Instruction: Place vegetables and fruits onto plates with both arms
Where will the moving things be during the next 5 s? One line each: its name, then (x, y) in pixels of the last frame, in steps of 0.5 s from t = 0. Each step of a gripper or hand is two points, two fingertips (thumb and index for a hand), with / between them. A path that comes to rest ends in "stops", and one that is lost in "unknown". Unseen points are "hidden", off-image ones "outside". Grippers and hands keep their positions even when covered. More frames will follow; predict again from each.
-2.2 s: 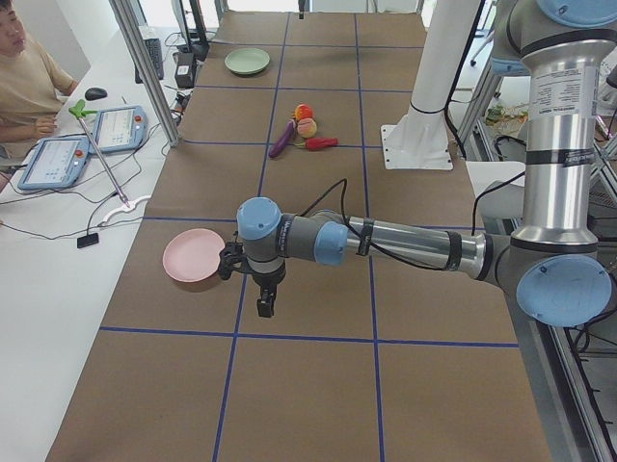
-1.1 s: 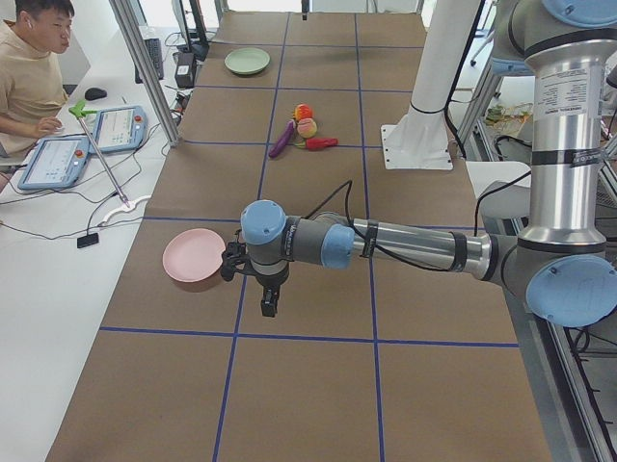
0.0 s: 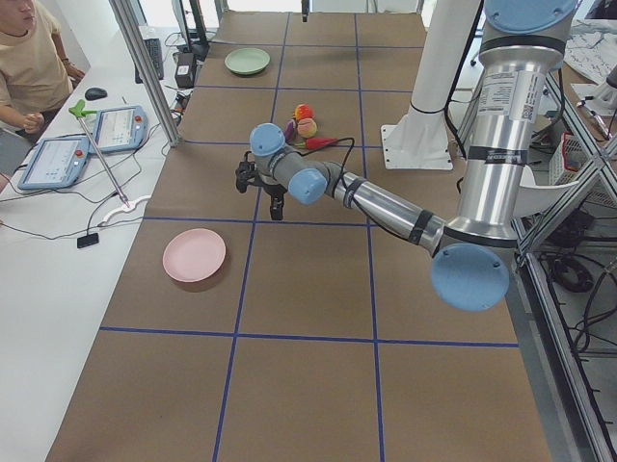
red chili pepper: (317, 143) (317, 143) (317, 143) (317, 143) (317, 143) (317, 143) (317, 144) (284, 164) (250, 185) (224, 207) (206, 233)
hand on the left: (40, 115)/(43, 120) (37, 127)/(40, 134) (36, 137)/(37, 146) (40, 132)/(42, 141) (44, 128)/(48, 135) stops
robot's left gripper: (279, 219)/(283, 194) (300, 175)/(304, 156) (316, 149)/(319, 132) (321, 150)/(324, 134) (318, 149)/(321, 134) (315, 150)/(318, 136) (315, 149)/(316, 140) (309, 148)/(309, 143) (261, 184)/(261, 178) (203, 220)/(202, 214) (183, 248)/(182, 241)
robot's right gripper: (307, 23)/(308, 17) (305, 23)/(305, 18) (303, 24)/(301, 19) (300, 33)/(297, 28) (301, 37)/(298, 33) (302, 40)/(299, 35) (302, 41)/(300, 36) (298, 42)/(295, 37) (290, 61)/(290, 55) (299, 81)/(301, 74) (308, 90)/(310, 83)

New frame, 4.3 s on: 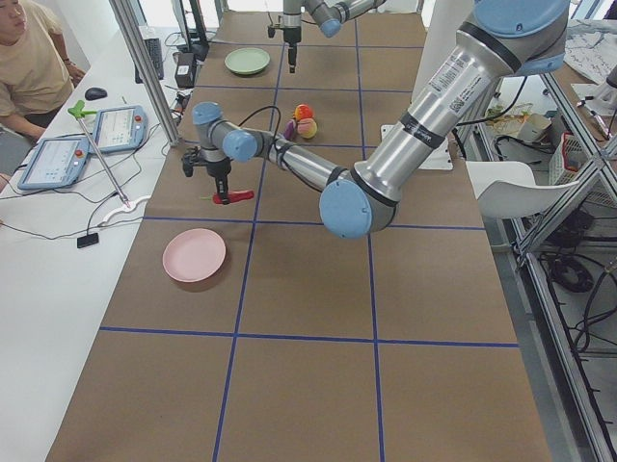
red chili pepper: (230, 197) (213, 223) (196, 249) (192, 255) stops
red pomegranate: (304, 114) (304, 114) (304, 114) (304, 114) (304, 114) (304, 114) (303, 113) (284, 92) (264, 71) (250, 56) (245, 50)
robot's left gripper: (224, 205)/(224, 199) (187, 241)/(186, 234) (181, 251)/(180, 240) (181, 240)/(180, 221) (185, 234)/(184, 215) (186, 231)/(185, 212) (187, 227)/(186, 208) (214, 196)/(209, 178) (262, 154)/(249, 140) (283, 139)/(269, 127) (290, 139)/(276, 127)
robot's right gripper: (294, 74)/(295, 68) (306, 88)/(308, 81) (309, 95)/(311, 87) (309, 103)/(311, 96) (303, 113)/(307, 106) (301, 115)/(305, 109) (300, 116)/(304, 110) (290, 103)/(294, 98) (264, 73)/(269, 68) (243, 53)/(248, 47) (239, 50)/(246, 43)

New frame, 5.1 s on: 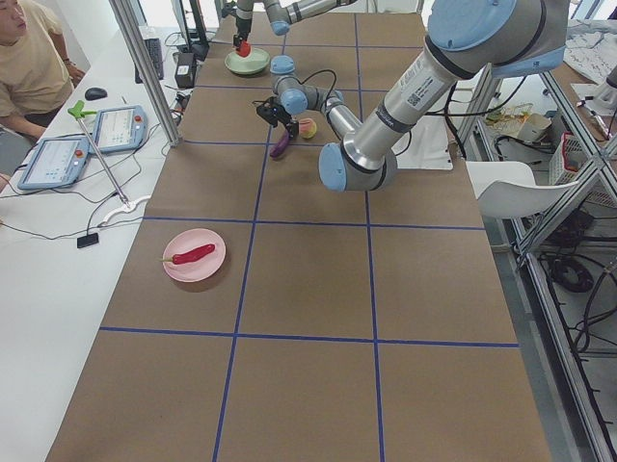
purple eggplant: (282, 140) (283, 141) (282, 141) (262, 140) (241, 139) (215, 184) (193, 222) (184, 236) (184, 244) (184, 249) (184, 249)
robot's left gripper: (290, 140)/(276, 128) (290, 145)/(275, 135) (288, 147)/(275, 138) (276, 138)/(269, 133) (245, 142)/(239, 135) (207, 190)/(205, 181) (185, 237)/(184, 228) (177, 242)/(176, 234) (177, 243)/(176, 225) (178, 223)/(175, 203) (181, 218)/(179, 198)
robot's right gripper: (240, 51)/(246, 43) (240, 52)/(248, 42) (238, 49)/(245, 39) (243, 49)/(250, 40) (258, 59)/(265, 53) (277, 72)/(284, 68) (288, 78)/(295, 75) (292, 82)/(298, 78) (297, 89)/(302, 85) (311, 107)/(317, 102) (317, 120)/(325, 114)

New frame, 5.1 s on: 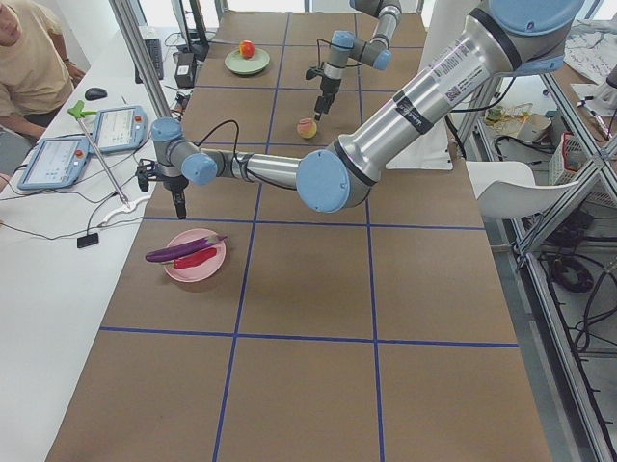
yellow-pink peach: (307, 128) (307, 128) (307, 128) (306, 128) (305, 129) (303, 127) (289, 113) (274, 100) (254, 74) (249, 63) (249, 56)
robot's left gripper: (182, 218)/(179, 198) (190, 215)/(186, 196) (193, 213)/(188, 194) (193, 213)/(189, 193) (195, 210)/(189, 192) (196, 211)/(190, 192) (196, 210)/(191, 191) (197, 201)/(192, 182) (217, 200)/(214, 179) (239, 198)/(237, 174) (252, 198)/(252, 176)
robot's right gripper: (317, 120)/(325, 114) (315, 123)/(324, 117) (312, 127)/(321, 121) (309, 128)/(318, 121) (307, 129)/(316, 122) (304, 129)/(312, 124) (295, 122)/(303, 117) (275, 101)/(284, 97) (253, 75)/(261, 68) (245, 58)/(251, 50) (248, 57)/(253, 49)

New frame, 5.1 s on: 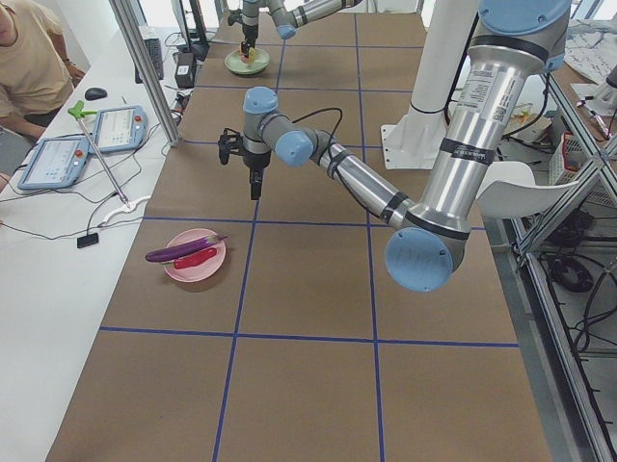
robot's left gripper: (254, 199)/(254, 177) (271, 206)/(273, 184) (287, 221)/(293, 197) (274, 255)/(283, 229) (248, 302)/(256, 270) (244, 312)/(252, 278) (239, 317)/(247, 284) (238, 319)/(246, 286) (240, 319)/(248, 286) (241, 320)/(249, 287) (245, 315)/(251, 283)
robot's right gripper: (248, 57)/(254, 49) (247, 54)/(255, 44) (261, 35)/(268, 29) (285, 22)/(290, 17) (302, 11)/(305, 5) (310, 8)/(312, 2) (313, 14)/(314, 7) stops

